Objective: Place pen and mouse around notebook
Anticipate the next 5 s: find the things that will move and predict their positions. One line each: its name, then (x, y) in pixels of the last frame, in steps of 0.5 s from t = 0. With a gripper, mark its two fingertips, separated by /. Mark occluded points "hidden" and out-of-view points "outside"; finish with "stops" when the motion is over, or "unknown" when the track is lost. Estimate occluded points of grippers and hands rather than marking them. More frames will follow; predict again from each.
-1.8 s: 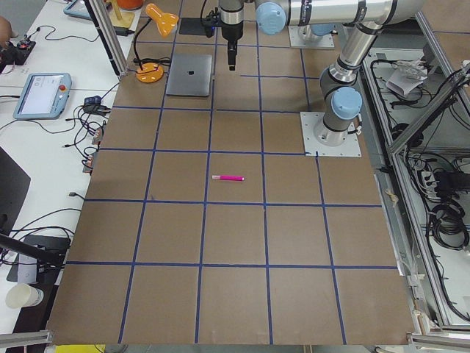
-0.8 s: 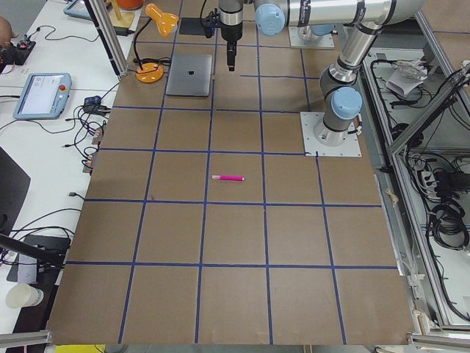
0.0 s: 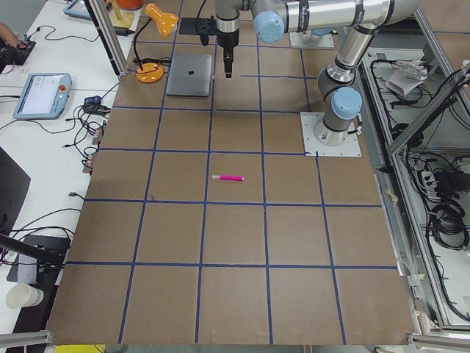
pink pen: (228, 178) (228, 178) (228, 178) (228, 178) (228, 178) (228, 178) (228, 178) (228, 178) (224, 175) (215, 168) (208, 155)
white computer mouse: hidden hidden (231, 10) (231, 10) (231, 10) (231, 10) (231, 10) (231, 10) (224, 10) (207, 12) (195, 14)
right gripper: (228, 78)/(228, 74) (225, 103)/(225, 99) (222, 128)/(222, 124) (222, 152)/(222, 148) (222, 172)/(222, 167) (222, 180)/(222, 174) (222, 183)/(223, 177) (223, 183)/(224, 177) (221, 179)/(221, 174) (214, 171)/(214, 167) (208, 157)/(208, 154)
left gripper: outside outside outside outside outside (231, 12)/(230, 7) (230, 12)/(230, 7) (230, 12)/(229, 7) (222, 13)/(221, 7) (205, 15)/(205, 9) (194, 18)/(193, 12)

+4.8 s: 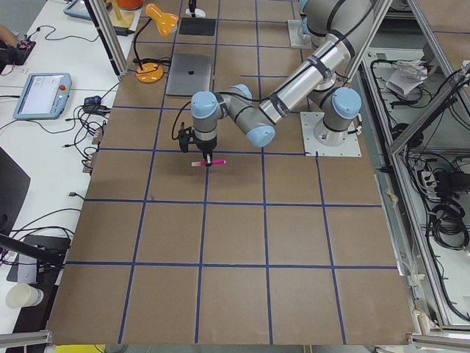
pink pen: (209, 163) (205, 137) (202, 110) (208, 93) (216, 77) (220, 75) (224, 73) (228, 71) stops
white computer mouse: (195, 12) (196, 17) (196, 22) stops
right gripper: (209, 165)/(209, 162) (207, 139)/(205, 135) (204, 112)/(202, 109) (210, 94)/(208, 92) (218, 78)/(215, 76) (222, 76)/(219, 74) (226, 74)/(223, 73) (231, 72)/(227, 71) (231, 73)/(227, 72) (230, 73)/(225, 74) (228, 74)/(224, 75)
left gripper: (194, 17)/(193, 10) (194, 21)/(193, 15) (193, 26)/(192, 19) (193, 27)/(192, 20) (193, 27)/(192, 21) (195, 23)/(194, 17) (196, 18)/(195, 12) (198, 13)/(196, 8) outside outside outside

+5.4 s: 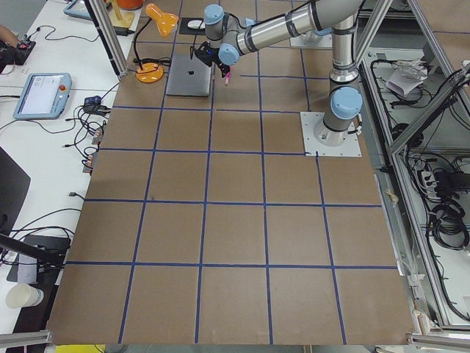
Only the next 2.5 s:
right gripper: (228, 74)/(222, 76) (219, 82)/(217, 81) (213, 88)/(212, 85) (217, 83)/(216, 80) (221, 79)/(220, 75) (224, 75)/(224, 71)

